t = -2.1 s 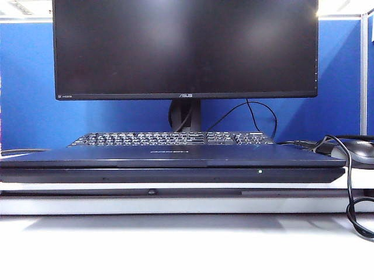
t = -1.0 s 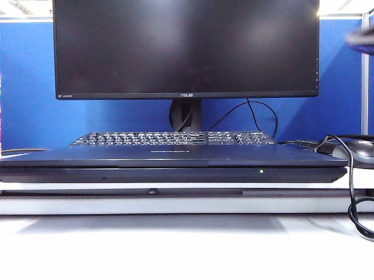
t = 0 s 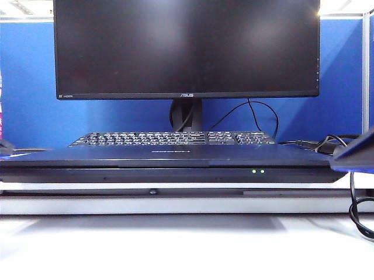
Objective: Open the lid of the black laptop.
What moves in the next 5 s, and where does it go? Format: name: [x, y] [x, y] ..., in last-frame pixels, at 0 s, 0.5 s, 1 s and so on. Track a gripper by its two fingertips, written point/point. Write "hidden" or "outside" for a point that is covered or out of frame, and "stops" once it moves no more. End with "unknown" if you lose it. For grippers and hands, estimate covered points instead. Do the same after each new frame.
black laptop: [173, 164] [173, 164] [173, 164] [173, 164] [173, 164] [173, 164] [173, 164] [173, 164] [173, 162] [173, 160] [174, 156]
robot's left gripper: [8, 155]/[8, 155] outside outside outside outside outside outside outside outside outside [0, 138]/[0, 138]
robot's right gripper: [343, 164]/[343, 164] [347, 158]/[347, 158] [352, 168]/[352, 168] [351, 169]/[351, 169] [351, 170]/[351, 170] [353, 169]/[353, 169] [353, 166]/[353, 166] [354, 167]/[354, 167] [351, 160]/[351, 160] [333, 126]/[333, 126] [296, 92]/[296, 92]

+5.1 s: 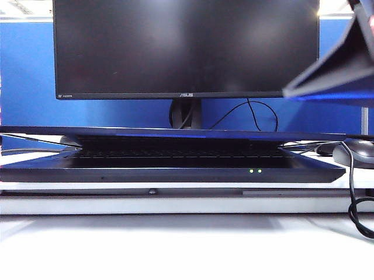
black laptop: [174, 155] [174, 155] [174, 154] [174, 148] [174, 138] [174, 125] [174, 112] [174, 101] [174, 98] [175, 99] [175, 102]
robot's left gripper: outside [0, 136]/[0, 136] [0, 136]/[0, 136] outside [2, 115]/[2, 115] [4, 83]/[4, 83] [35, 66]/[35, 66] [68, 45]/[68, 45] [78, 22]/[78, 22] [97, 22]/[97, 22] [109, 26]/[109, 26]
robot's right gripper: [289, 90]/[289, 90] [299, 129]/[299, 129] [312, 139]/[312, 139] [318, 133]/[318, 133] [312, 126]/[312, 126] [296, 98]/[296, 98] [292, 80]/[292, 80] [282, 64]/[282, 64] [274, 48]/[274, 48] [258, 32]/[258, 32] [260, 30]/[260, 30]

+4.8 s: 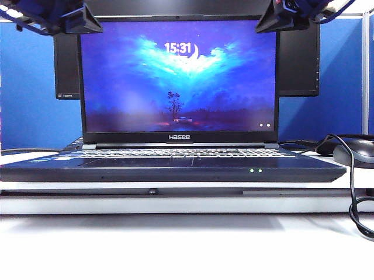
robot's left gripper: [106, 29]/[106, 29] [112, 26]/[112, 26] [112, 34]/[112, 34] [122, 28]/[122, 28] [126, 19]/[126, 19] outside outside stops
robot's right gripper: [258, 27]/[258, 27] [264, 29]/[265, 29] [257, 31]/[257, 31] [255, 31]/[255, 31] [258, 29]/[258, 29] outside outside stops

